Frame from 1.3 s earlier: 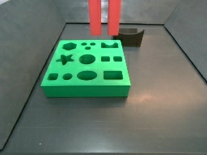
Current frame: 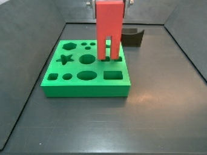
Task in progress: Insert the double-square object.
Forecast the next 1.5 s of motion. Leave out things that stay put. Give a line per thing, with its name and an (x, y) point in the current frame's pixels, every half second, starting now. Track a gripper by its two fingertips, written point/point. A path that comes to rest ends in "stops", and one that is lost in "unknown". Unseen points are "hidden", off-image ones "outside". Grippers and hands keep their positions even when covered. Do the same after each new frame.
red double-square peg: (109, 28) (115, 31) (113, 37) (111, 41)
robot gripper: (95, 18)/(125, 18) (102, 22)/(130, 21) (100, 29)/(127, 28) (98, 34)/(125, 34)

